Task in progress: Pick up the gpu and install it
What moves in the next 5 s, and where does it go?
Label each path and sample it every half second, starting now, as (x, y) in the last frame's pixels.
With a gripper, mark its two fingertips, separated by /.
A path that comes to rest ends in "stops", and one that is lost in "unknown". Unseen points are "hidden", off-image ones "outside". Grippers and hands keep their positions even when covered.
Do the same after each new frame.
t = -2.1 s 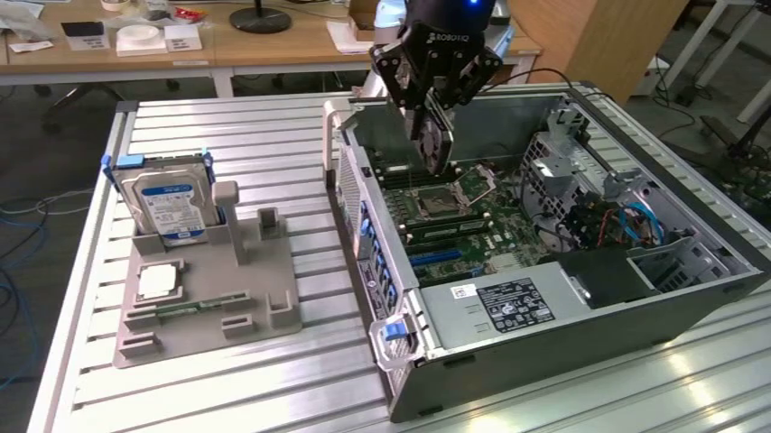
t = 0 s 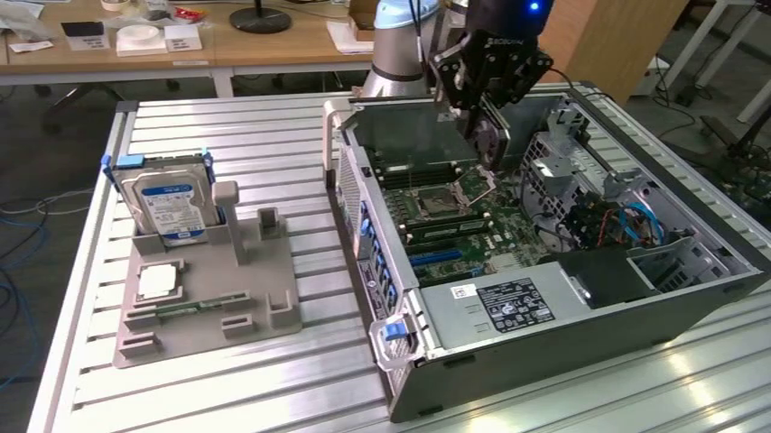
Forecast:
graphics card: (482, 125) (497, 124) (512, 122) stops
gripper: (479, 133)/(465, 135) (493, 132)/(480, 133) (508, 131)/(495, 132) stops

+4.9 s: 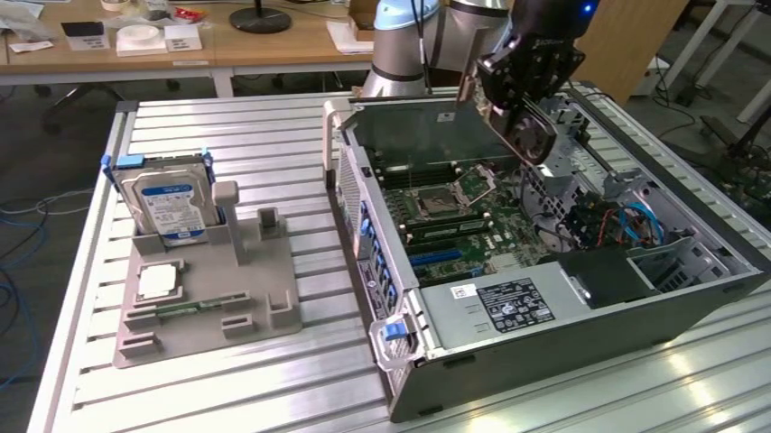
graphics card: (514, 120) (513, 120) (512, 119) (510, 119) (509, 118) (508, 118) (506, 117) (504, 116) stops

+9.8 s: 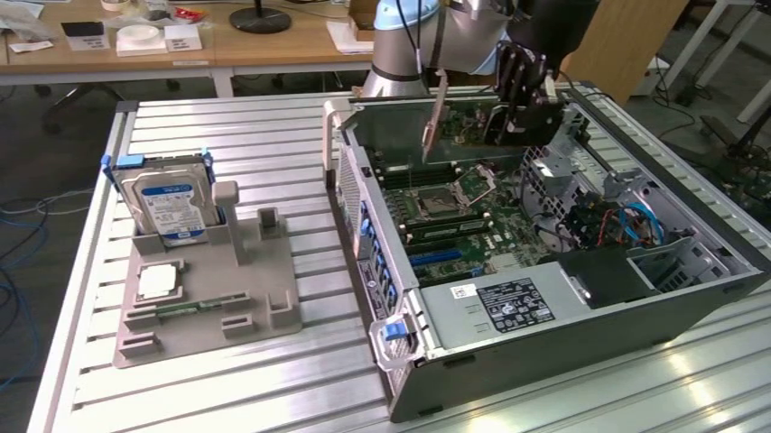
graphics card: (496, 123) (496, 124) (496, 126) (496, 126) (495, 128) (493, 131) (489, 138) (485, 144) (481, 151) (477, 157) (473, 163)
gripper: (499, 135)/(503, 145) (497, 137)/(503, 146) (497, 137)/(503, 147) (497, 137)/(503, 147) (497, 137)/(503, 147) (494, 140)/(500, 150) (490, 145)/(496, 155) (488, 150)/(494, 160) (485, 156)/(492, 166) (482, 163)/(488, 173) (477, 169)/(483, 179)

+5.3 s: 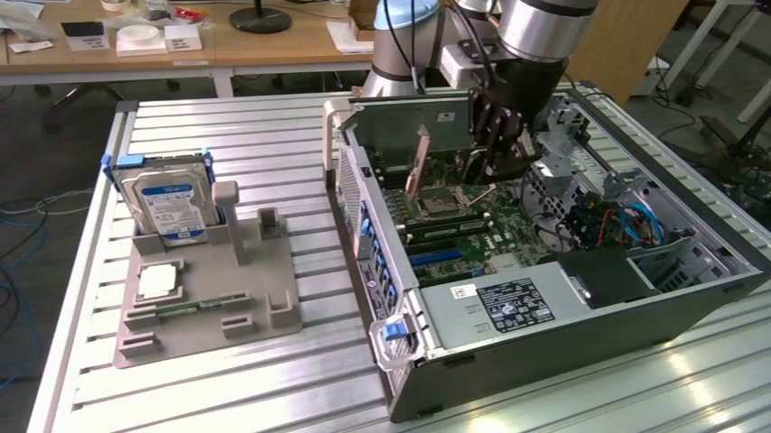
graphics card: (471, 167) (468, 173) (466, 179) (463, 185) (462, 188) (460, 194) (459, 199) (457, 202) (455, 204) (454, 207) (451, 211)
gripper: (476, 173)/(482, 183) (472, 179)/(478, 189) (470, 185)/(476, 195) (469, 189)/(475, 199) (466, 192)/(472, 202) (466, 198)/(471, 208) (463, 203)/(468, 214) (461, 208)/(467, 218) (462, 208)/(467, 218) (463, 211)/(468, 221) (456, 215)/(462, 225)

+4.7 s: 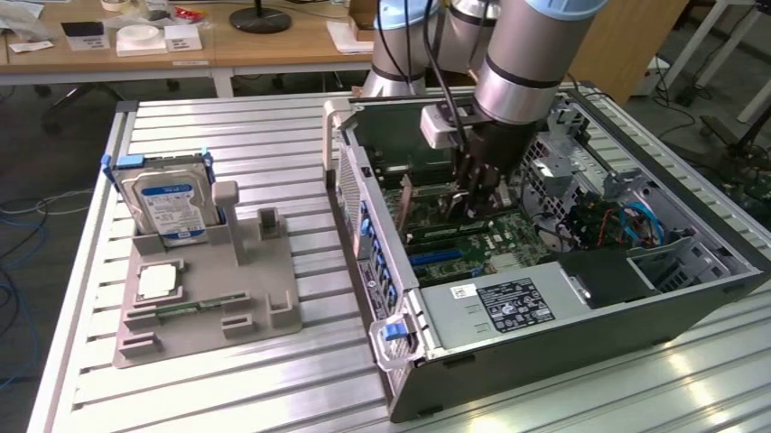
graphics card: (453, 208) (450, 212) (448, 215) (447, 218) (445, 220) (444, 223) (443, 226) (442, 228) (441, 230) stops
gripper: (460, 212)/(466, 223) (456, 217)/(461, 227) (453, 221)/(458, 231) (452, 225)/(457, 235) (450, 227)/(455, 238) (449, 230)/(454, 241) (449, 232)/(454, 242) (449, 235)/(454, 246) (448, 238)/(453, 248) stops

